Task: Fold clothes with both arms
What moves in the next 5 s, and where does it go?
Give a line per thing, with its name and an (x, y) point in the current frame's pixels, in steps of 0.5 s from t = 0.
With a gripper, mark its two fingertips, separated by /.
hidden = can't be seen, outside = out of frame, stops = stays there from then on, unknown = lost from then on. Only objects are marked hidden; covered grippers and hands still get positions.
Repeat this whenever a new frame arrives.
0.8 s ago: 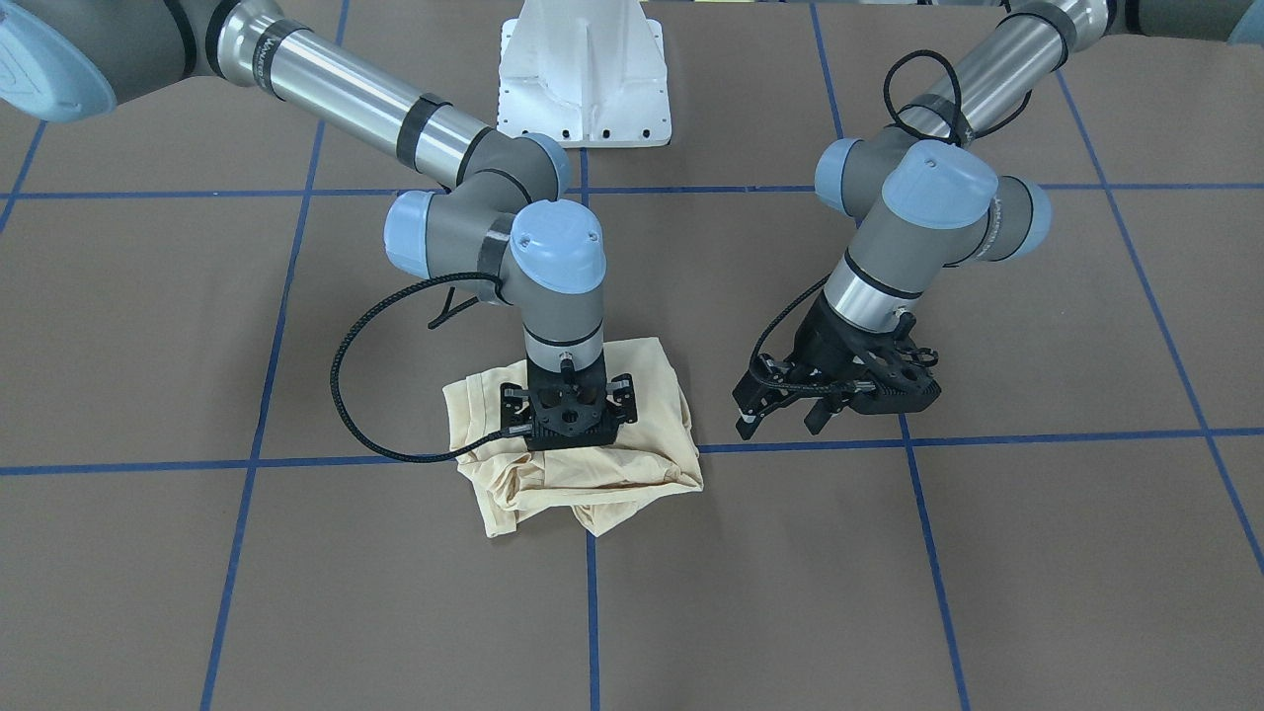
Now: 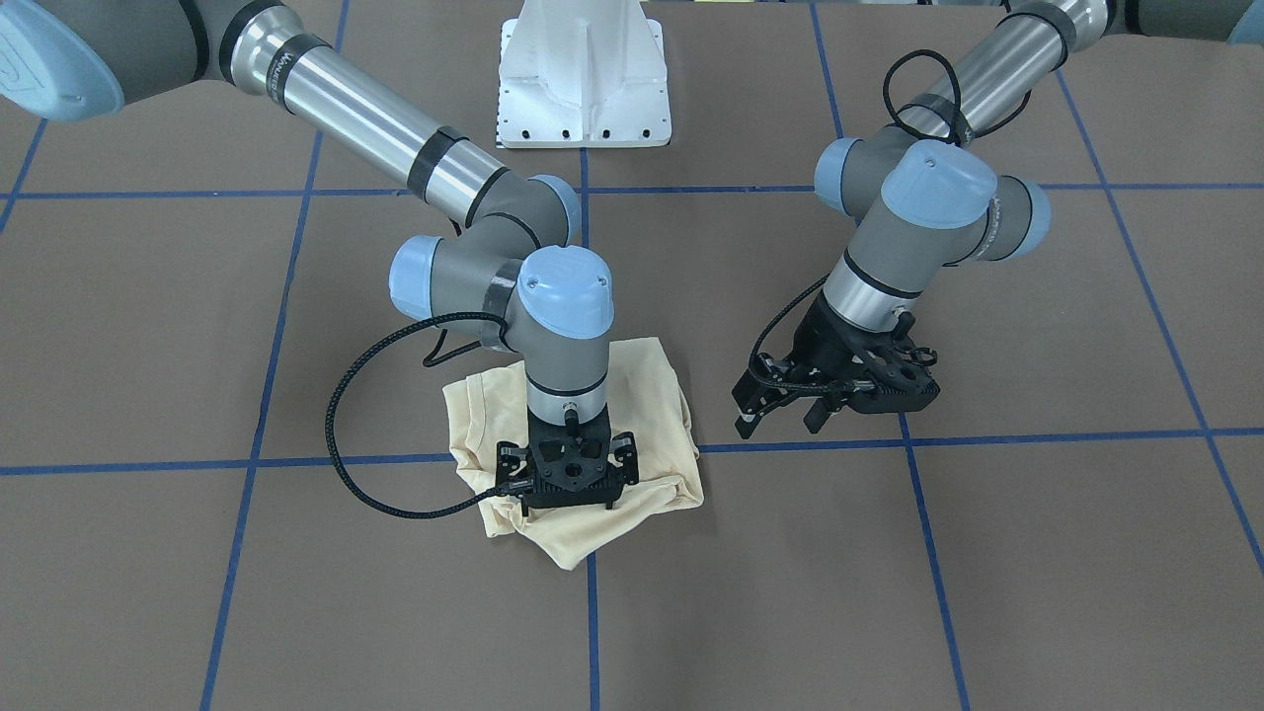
robot's left gripper: (808, 429)/(744, 433) (822, 426)/(759, 430) (882, 429)/(816, 428) (1035, 395)/(962, 382) (1228, 381)/(1145, 370) outside/(1224, 347) outside/(1250, 332) outside outside stops
robot's right gripper: (596, 534)/(518, 542) (598, 561)/(517, 571) (545, 569)/(458, 585) (369, 515)/(270, 536) (162, 460)/(56, 473) (54, 449)/outside outside outside outside outside outside

